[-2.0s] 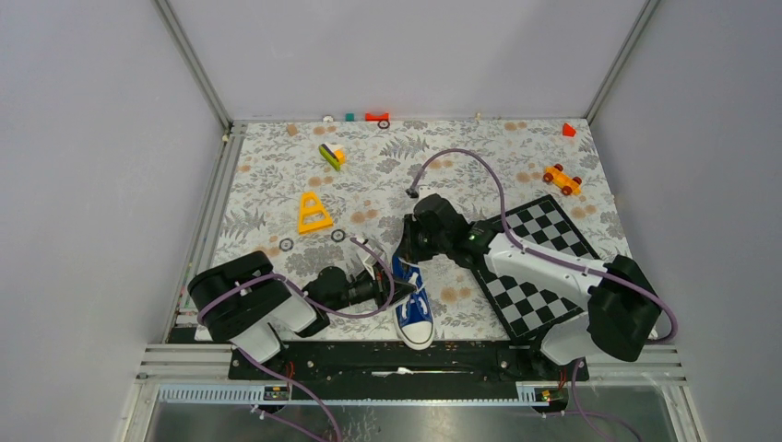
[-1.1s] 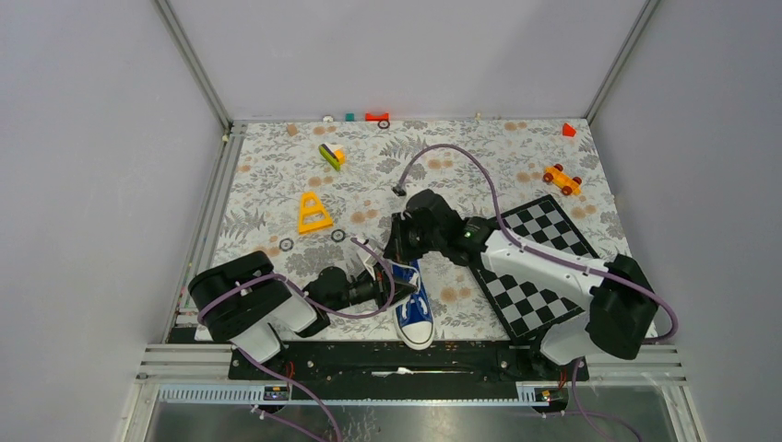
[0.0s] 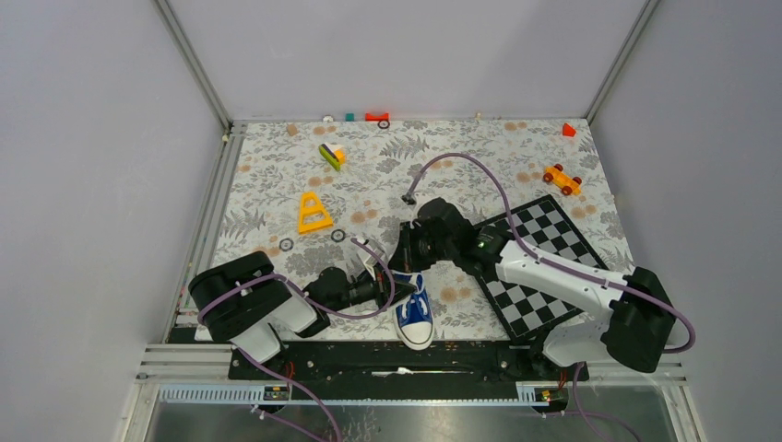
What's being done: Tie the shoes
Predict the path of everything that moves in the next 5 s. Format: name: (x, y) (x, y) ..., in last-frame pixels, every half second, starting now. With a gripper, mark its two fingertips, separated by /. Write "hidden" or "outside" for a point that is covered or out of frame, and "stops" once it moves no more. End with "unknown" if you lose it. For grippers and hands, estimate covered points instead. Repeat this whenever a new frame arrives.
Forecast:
robot's right gripper: (389, 265)/(389, 265) (413, 235)/(439, 235) (415, 259)/(434, 258) (406, 263)/(417, 261) (413, 265)/(413, 265) (408, 257)/(408, 257) (391, 271)/(391, 271) (396, 279)/(396, 279) (402, 294)/(402, 294) (410, 303)/(413, 302) (418, 312)/(432, 306)

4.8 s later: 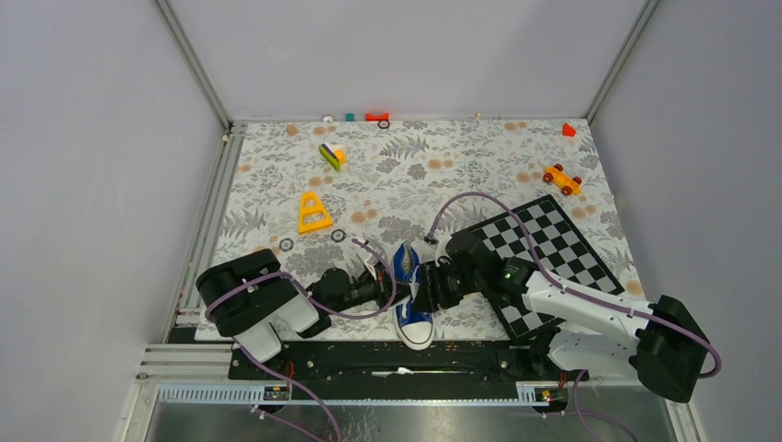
robot's right gripper: (412, 309)/(422, 306) (424, 315)/(440, 307) (430, 289)/(449, 289) (426, 295)/(436, 299) (438, 274)/(438, 274) (410, 242)/(410, 242) (386, 244)/(386, 244) (398, 269)/(398, 269) (415, 294)/(415, 294) (428, 313)/(428, 313) (431, 316)/(431, 316)

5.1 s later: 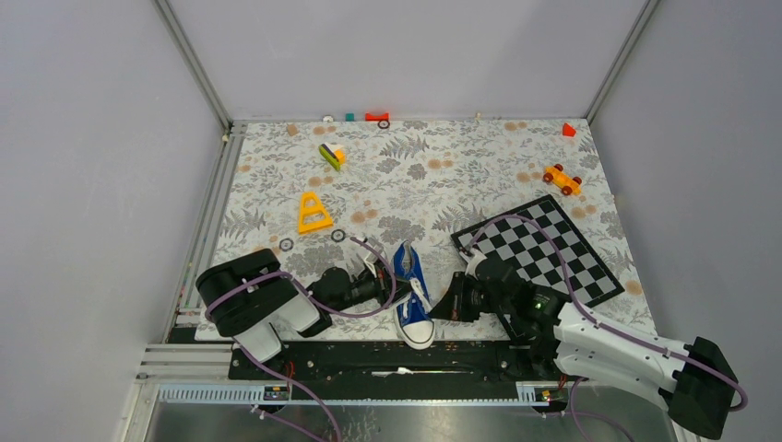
robot's right gripper: (430, 314)/(430, 314) (418, 297)/(418, 297) (411, 291)/(411, 291) (405, 296)/(405, 296) (400, 296)/(400, 296) (408, 309)/(408, 309) (414, 310)/(414, 310) (419, 311)/(434, 308) (424, 288)/(434, 288) (416, 289)/(426, 288) (419, 284)/(419, 284)

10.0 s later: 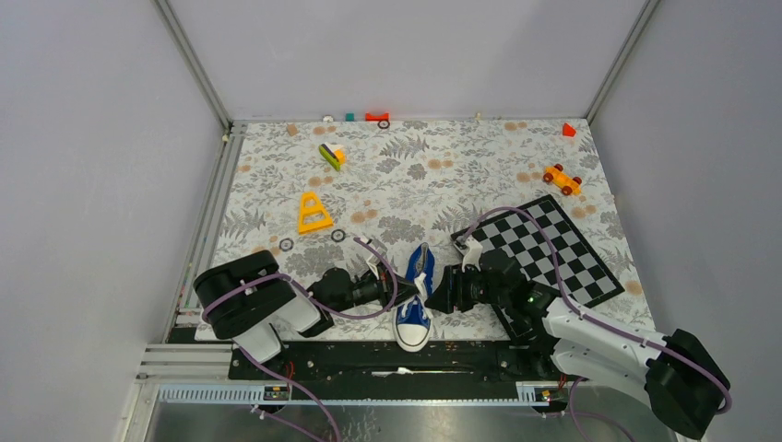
robot's right gripper: (425, 303)/(435, 300) (426, 313)/(434, 309) (428, 306)/(428, 306) (439, 310)/(439, 310) (443, 315)/(443, 315) (441, 320)/(441, 320) (441, 321)/(441, 321) (440, 326)/(449, 322) (434, 287)/(440, 285) (420, 289)/(426, 286) (420, 284)/(425, 282)

